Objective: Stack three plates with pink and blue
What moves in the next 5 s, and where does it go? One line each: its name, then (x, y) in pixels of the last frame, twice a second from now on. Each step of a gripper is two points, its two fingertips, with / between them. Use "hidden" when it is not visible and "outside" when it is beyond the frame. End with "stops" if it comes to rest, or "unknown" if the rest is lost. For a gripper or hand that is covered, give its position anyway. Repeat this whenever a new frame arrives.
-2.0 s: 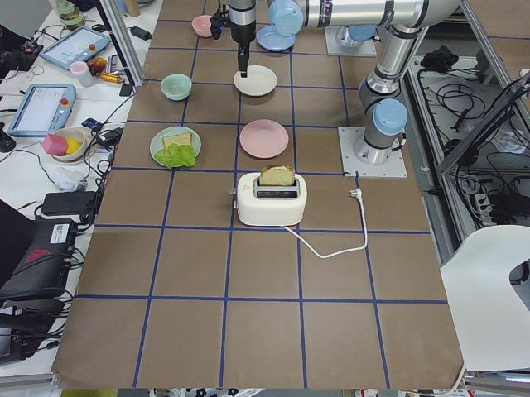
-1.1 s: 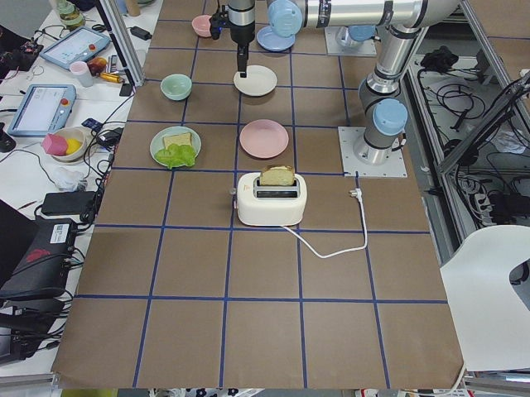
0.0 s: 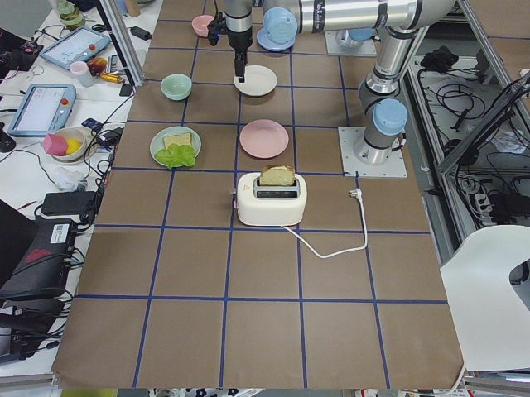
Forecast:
robot's left gripper: (242, 82)/(245, 65) (243, 98)/(245, 81) (251, 112)/(253, 95) (258, 115)/(258, 99) (261, 115)/(262, 100) (263, 118)/(263, 107) (262, 123)/(262, 113) (261, 124)/(261, 115) (261, 125)/(261, 118) (259, 129)/(259, 123) (258, 128)/(259, 126)
robot's right gripper: outside outside outside (259, 3)/outside (268, 20)/(268, 12) (275, 26)/(275, 19) (277, 30)/(277, 23) (278, 32)/(278, 25) stops

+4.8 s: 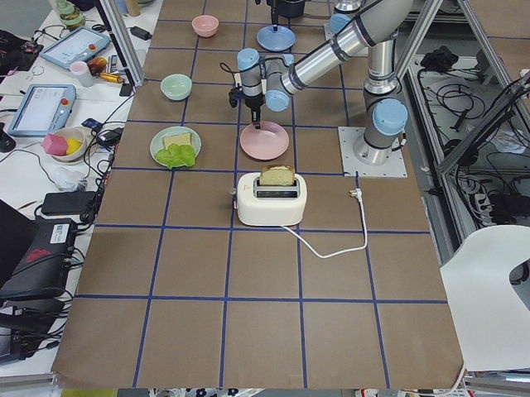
pink plate: (264, 140) (260, 139) (255, 134) (251, 120) (247, 105) (244, 92) (246, 80) (250, 76) (253, 77) stops
blue plate: (276, 38) (275, 38) (274, 36) (272, 31) (269, 26) (267, 22) stops
robot's left gripper: (258, 129)/(259, 125) (258, 126)/(258, 125) (257, 120)/(257, 119) (253, 106)/(253, 106) (251, 93)/(251, 92) (251, 78)/(252, 78) (253, 67)/(253, 67) (254, 62)/(255, 62) (258, 66)/(258, 65) stops
robot's right gripper: (277, 33)/(277, 28) (277, 33)/(277, 31) (277, 29)/(277, 29) (272, 16)/(272, 16) (269, 11)/(269, 11) stops

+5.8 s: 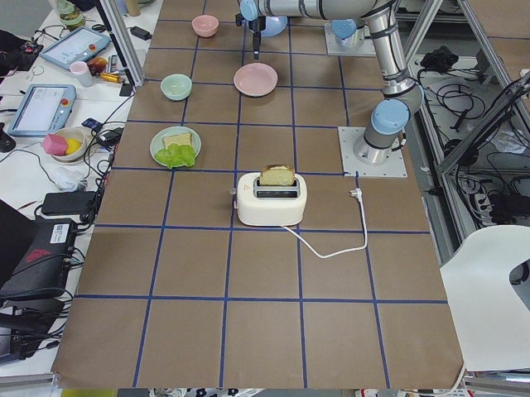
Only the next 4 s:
blue plate: (267, 21) (264, 32) (260, 43) (258, 55) (256, 68) (255, 78) stops
robot's left gripper: (256, 61)/(257, 55) (245, 52)/(246, 45) (232, 52)/(236, 44) (223, 56)/(228, 46) (216, 61)/(223, 50) (212, 62)/(219, 48) (212, 56)/(219, 41) (215, 57)/(222, 43) (230, 64)/(237, 50)
robot's right gripper: (269, 12)/(269, 12) (268, 17)/(268, 17) (265, 30)/(265, 30) (265, 46)/(265, 45) (263, 55)/(263, 55) (255, 54)/(258, 48) (241, 24)/(244, 15) outside outside

